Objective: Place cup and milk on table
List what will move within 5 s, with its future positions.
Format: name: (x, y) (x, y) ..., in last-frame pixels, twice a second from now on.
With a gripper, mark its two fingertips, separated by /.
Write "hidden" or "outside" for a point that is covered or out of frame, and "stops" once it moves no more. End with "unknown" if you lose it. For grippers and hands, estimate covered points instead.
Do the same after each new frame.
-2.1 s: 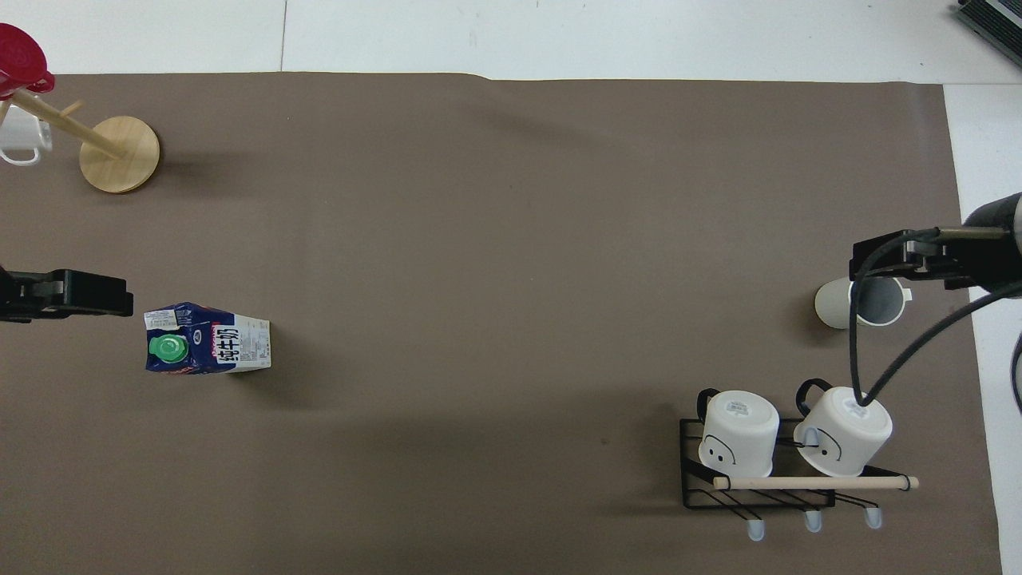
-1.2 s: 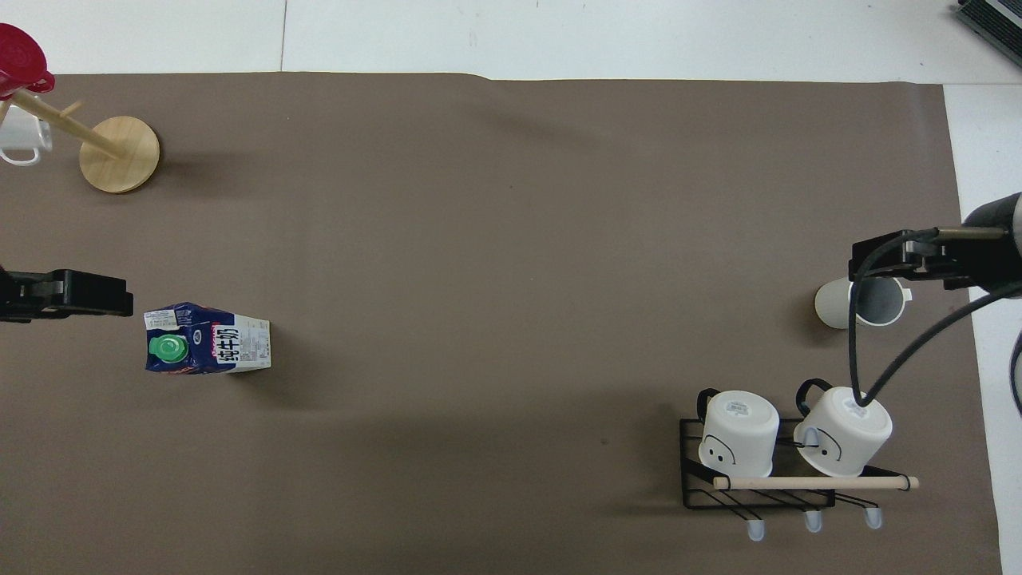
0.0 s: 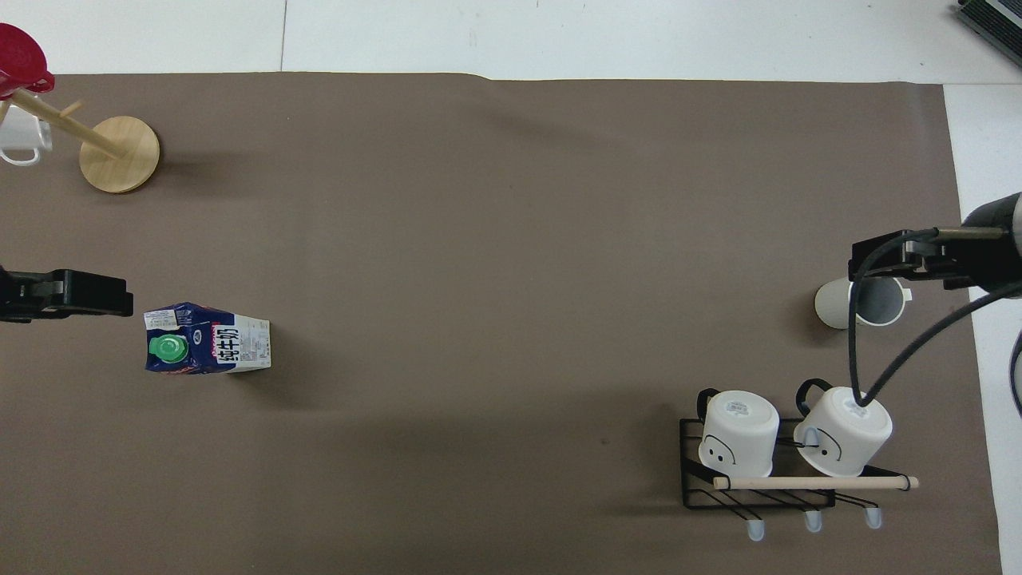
robot's right gripper: (946, 276)/(858, 269) (946, 270)/(858, 263) (948, 268)/(860, 261) (954, 263)/(867, 255) (965, 263)/(878, 253) (991, 274)/(911, 259) (977, 299)/(908, 282) (954, 298)/(891, 280) (941, 308)/(883, 289) (921, 317)/(867, 300) (894, 312)/(881, 307)

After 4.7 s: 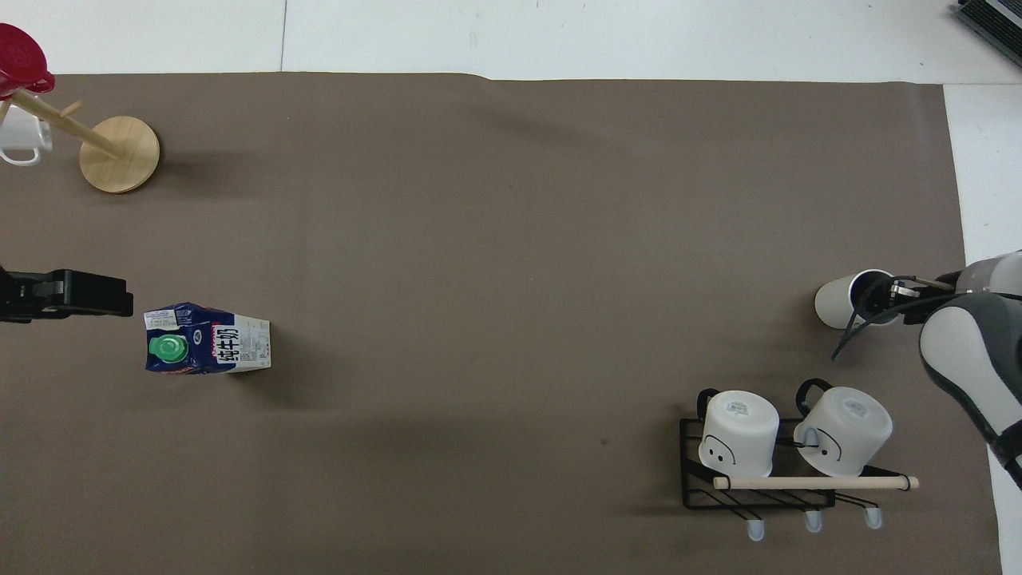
white cup with grey interior: (861, 300) (855, 298) (774, 267) (656, 272) (555, 291) (507, 315) (501, 323) stops
blue milk carton with green cap: (208, 339) (208, 339) (208, 339) (208, 339) (208, 339) (208, 339) (207, 338) (205, 336) (208, 333) (249, 309) (330, 312)
robot's left gripper: (120, 303)/(23, 311) (120, 303)/(23, 311) (112, 302)/(15, 311) (96, 304)/outside (137, 323)/(49, 333) (180, 335)/(103, 341) (201, 331)/(129, 335) (206, 330)/(144, 333) (202, 331)/(166, 332) (226, 302)/(193, 305) (324, 295)/(291, 299)
robot's right gripper: (909, 315)/(871, 303) (885, 306)/(882, 305) (806, 278)/(803, 277) (692, 281)/(690, 280) (584, 307)/(582, 305) (526, 337)/(524, 335) (541, 350)/(510, 319) (571, 336)/(523, 294) (680, 313)/(617, 279) (855, 296)/(779, 278) (951, 273)/(864, 260)

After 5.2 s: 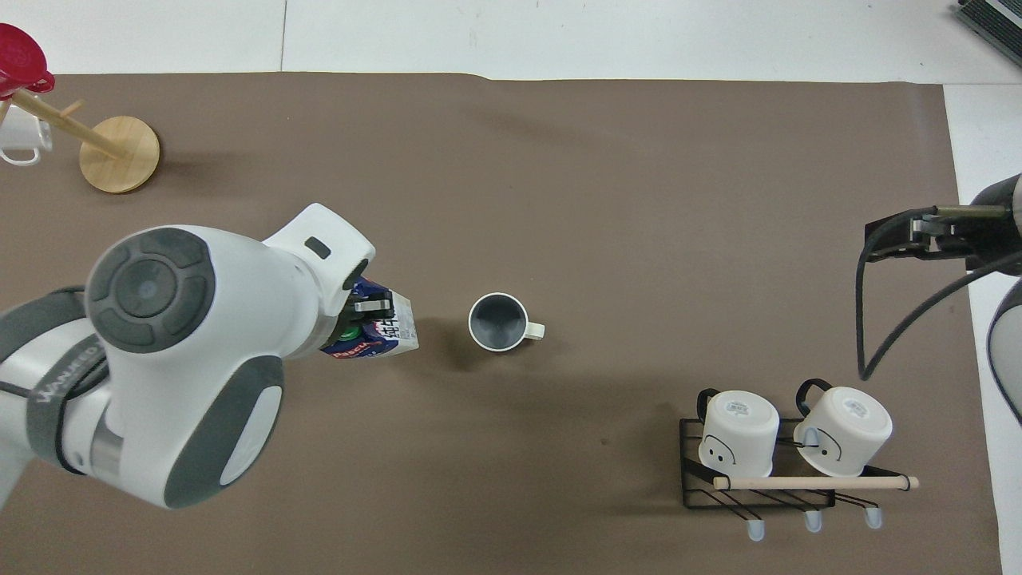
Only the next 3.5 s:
blue milk carton with green cap: (367, 319) (420, 323) stops
robot's left gripper: (368, 310)/(335, 314) (419, 312)/(389, 317) (420, 310)/(387, 314) (434, 304)/(369, 316) (366, 279)/(288, 292) (227, 273)/(142, 276) (149, 288)/(59, 287) (146, 287)/(56, 287)

